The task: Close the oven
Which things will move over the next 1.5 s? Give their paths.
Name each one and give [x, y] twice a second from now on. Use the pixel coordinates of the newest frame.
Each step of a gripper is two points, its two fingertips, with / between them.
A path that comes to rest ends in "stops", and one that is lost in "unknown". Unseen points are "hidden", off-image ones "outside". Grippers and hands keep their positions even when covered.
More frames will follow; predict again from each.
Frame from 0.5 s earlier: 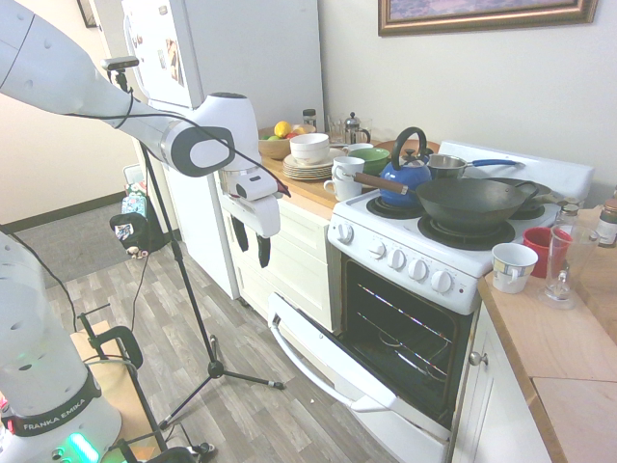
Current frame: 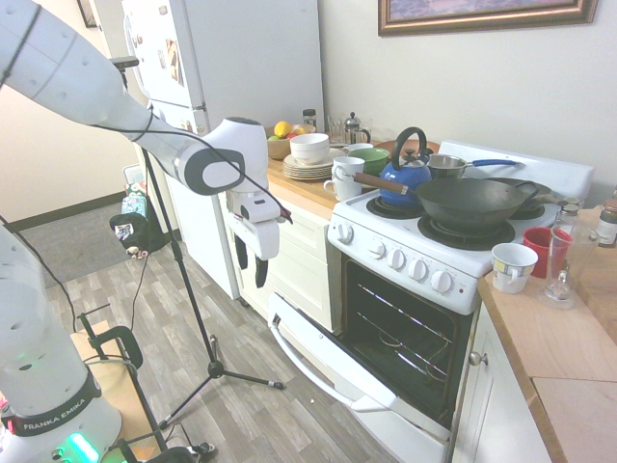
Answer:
white oven door: [358, 370] [358, 370] [360, 369] [372, 361]
gripper: [261, 289]/[247, 272] [273, 338]/[261, 319] [299, 358]/[284, 340] [322, 351]/[307, 333]

